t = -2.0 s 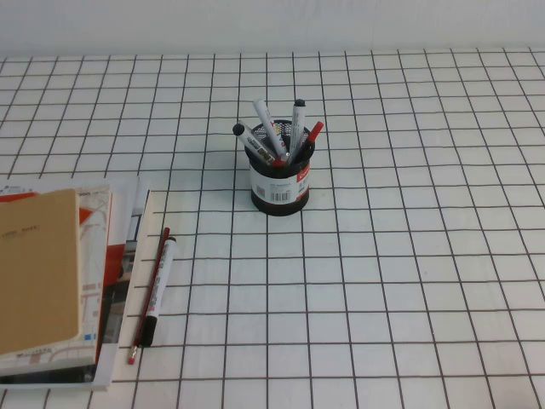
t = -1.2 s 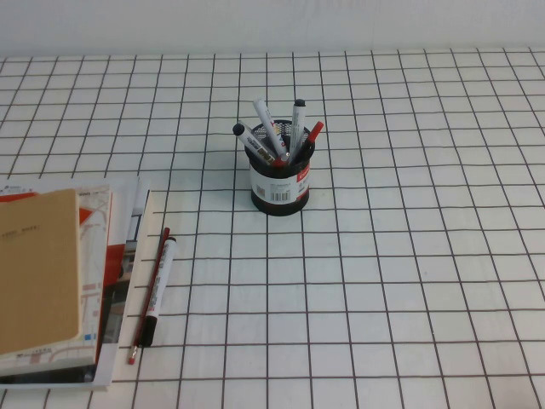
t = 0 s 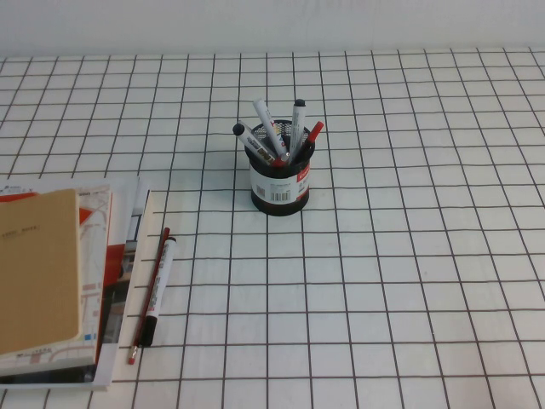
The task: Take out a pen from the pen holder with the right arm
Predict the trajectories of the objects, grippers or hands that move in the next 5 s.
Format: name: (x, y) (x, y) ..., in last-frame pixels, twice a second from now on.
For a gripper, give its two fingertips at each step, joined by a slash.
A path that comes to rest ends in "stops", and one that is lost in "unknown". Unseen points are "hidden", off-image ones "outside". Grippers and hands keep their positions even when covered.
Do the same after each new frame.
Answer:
black robot gripper: outside outside outside outside (364, 172)/(384, 167) (302, 171)/(331, 160) (280, 175)/(307, 164) (272, 161)/(300, 154) (268, 146)/(296, 140) (269, 139)/(291, 136) (272, 139)/(288, 136)

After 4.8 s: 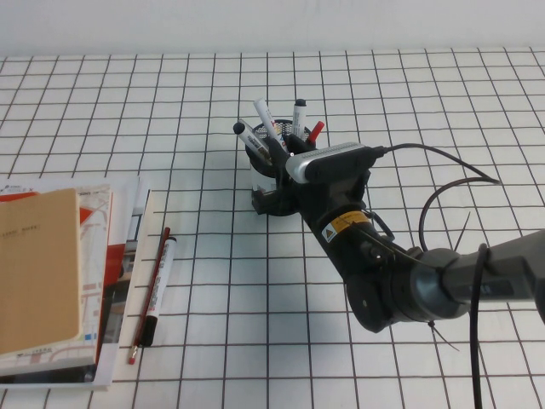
red pen: hidden hidden hidden (281, 143) (314, 243) (313, 288) (305, 305) (296, 299) (276, 299) (271, 299) (271, 299)
black robot gripper: (272, 140)/(288, 136) (274, 138)/(287, 135) (276, 127)/(288, 124) (279, 89)/(291, 83) (306, 190)/(321, 185) (304, 242)/(321, 237) (295, 265)/(313, 260) (292, 258)/(312, 255) (292, 240)/(315, 237) (338, 241)/(358, 243) (437, 293)/(454, 317)

